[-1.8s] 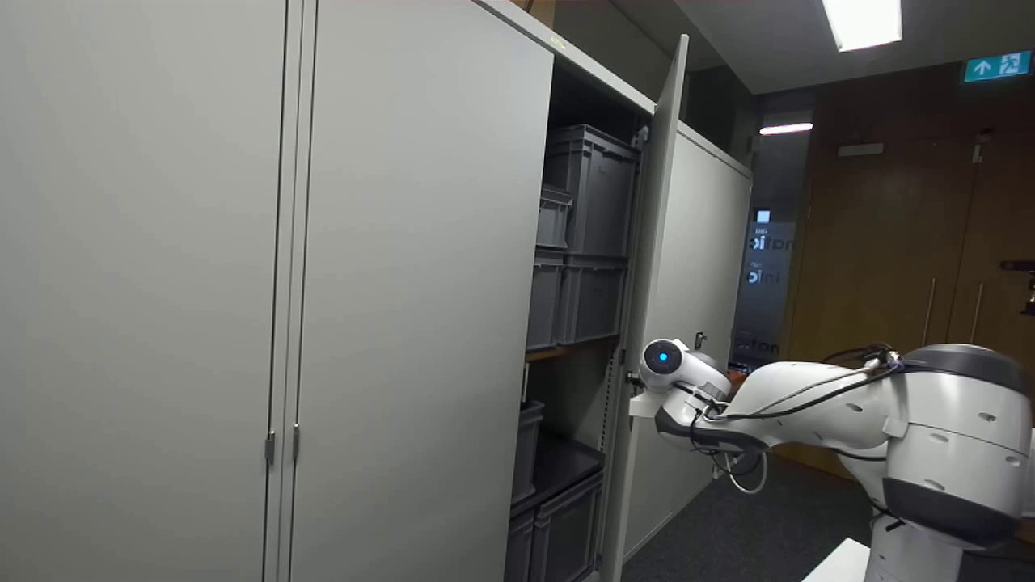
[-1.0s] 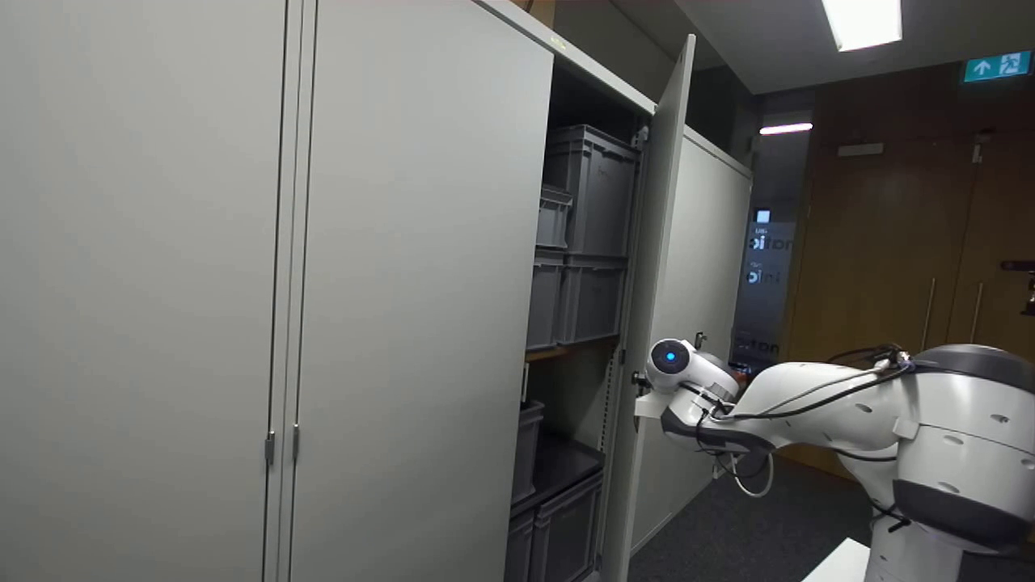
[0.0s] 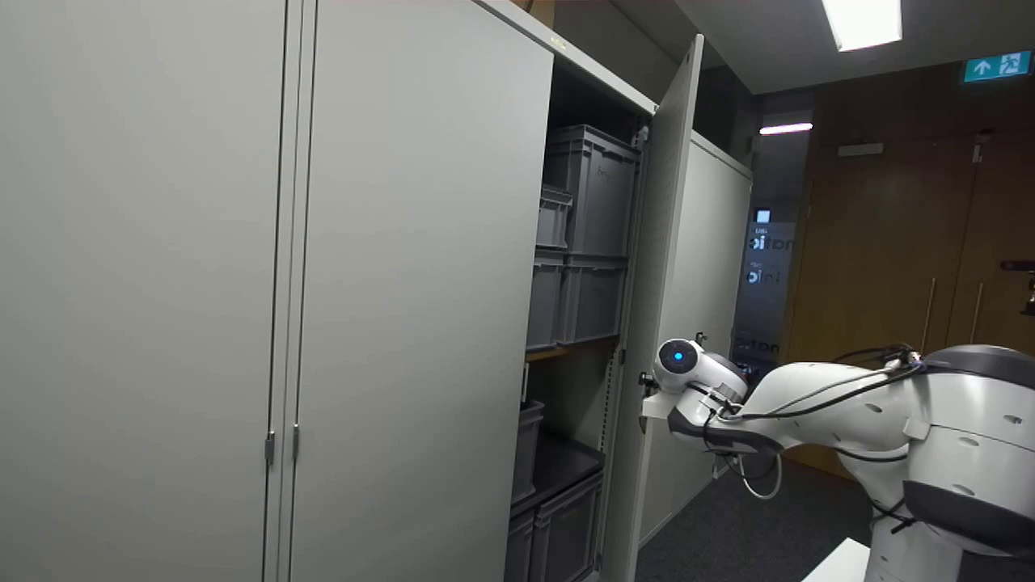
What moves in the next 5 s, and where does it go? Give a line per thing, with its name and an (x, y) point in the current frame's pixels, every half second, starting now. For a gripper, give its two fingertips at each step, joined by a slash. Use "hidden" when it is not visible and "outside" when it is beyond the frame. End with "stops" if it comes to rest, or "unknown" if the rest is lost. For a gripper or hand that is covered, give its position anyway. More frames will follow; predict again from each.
gripper: (684, 390)/(650, 385) (691, 391)/(657, 386) (700, 392)/(665, 387) (707, 393)/(672, 387) (710, 392)/(675, 386) (710, 392)/(675, 386) (708, 391)/(673, 386) (700, 390)/(666, 387) (689, 386)/(654, 384) (675, 382)/(641, 382) (659, 379)/(625, 379)

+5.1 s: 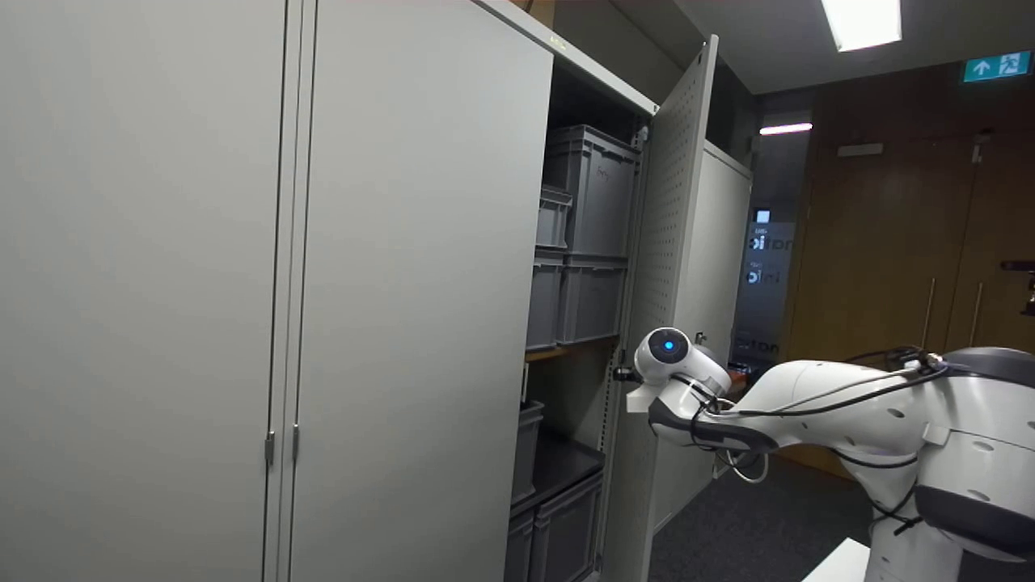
gripper: (656, 378)/(623, 378) (637, 375)/(604, 375) (625, 375)/(592, 374) (626, 373)/(594, 372) (633, 369)/(602, 367) (638, 369)/(608, 366) (640, 366)/(611, 363) (639, 364)/(611, 362) (640, 365)/(611, 362) (642, 365)/(613, 363) (649, 367)/(621, 364)

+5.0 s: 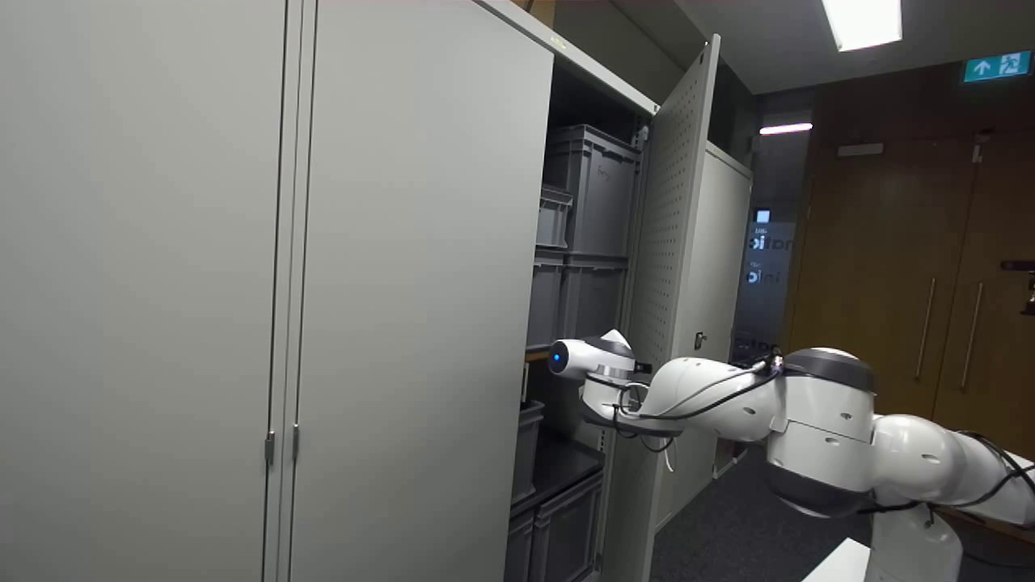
gray metal cabinet door with perforated lining: (657, 352) (655, 352) (657, 352) (660, 353) (663, 354) (667, 354) (671, 355) (675, 356) (679, 357) stops
gripper: (649, 367)/(621, 364) (657, 368)/(629, 365) (665, 368)/(637, 364) (671, 367)/(642, 363) (677, 366)/(649, 362) (684, 367)/(655, 363) (691, 368)/(663, 363) (701, 369)/(672, 364) (710, 369)/(681, 364) (716, 371)/(686, 366) (718, 372)/(688, 368)

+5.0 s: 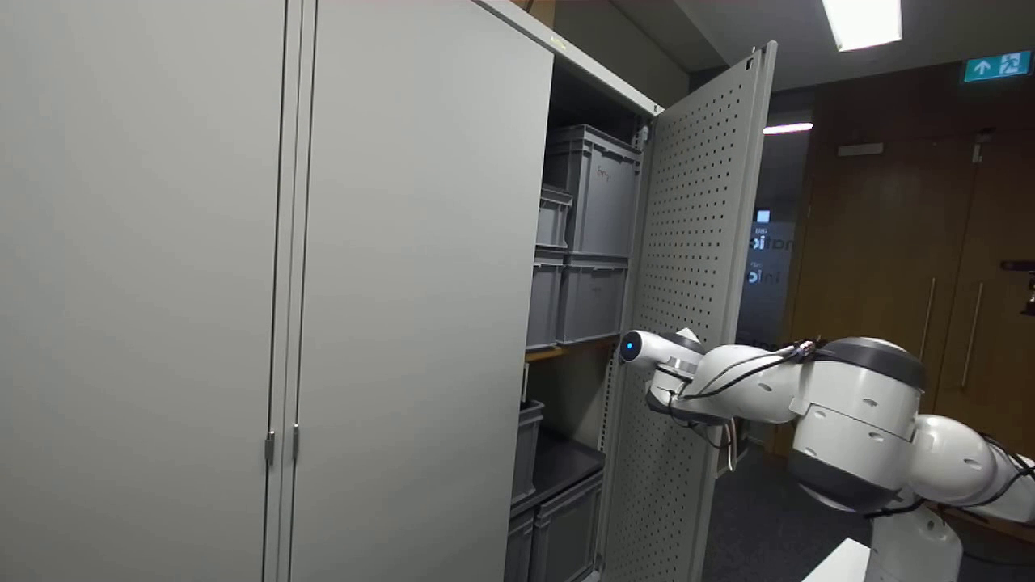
gripper: (718, 372)/(688, 368) (722, 372)/(693, 367) (726, 373)/(696, 367) (730, 373)/(700, 367) (733, 373)/(703, 368) (738, 374)/(708, 369) (745, 375)/(715, 370) stops

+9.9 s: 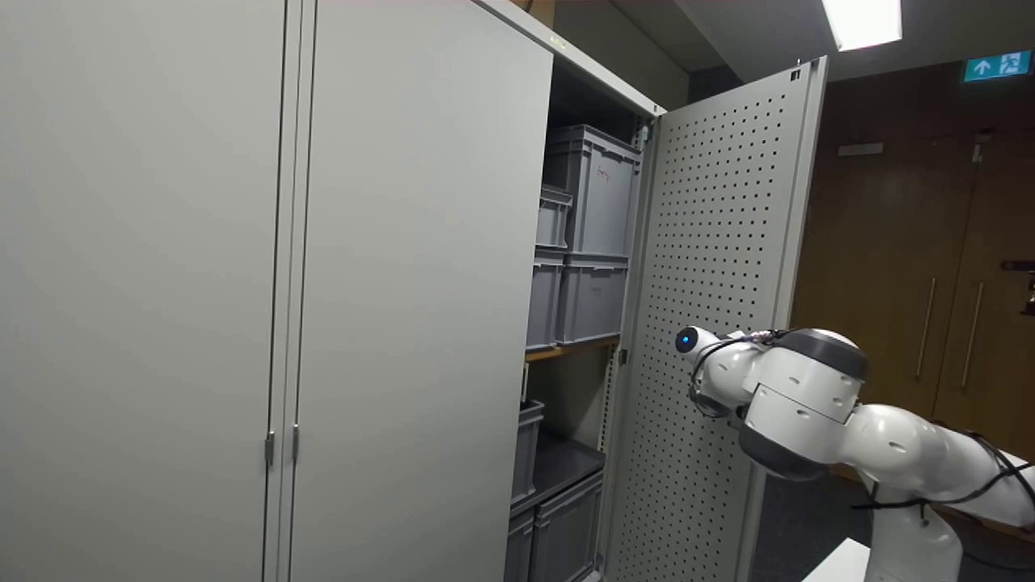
gripper: (765, 378)/(735, 372) (771, 379)/(740, 372) (775, 379)/(744, 372) (779, 380)/(748, 372) (783, 379)/(752, 372) (786, 379)/(755, 372) (788, 378)/(757, 372) (791, 377)/(760, 372) (796, 379)/(764, 374) (801, 381)/(769, 376) (808, 384)/(776, 379)

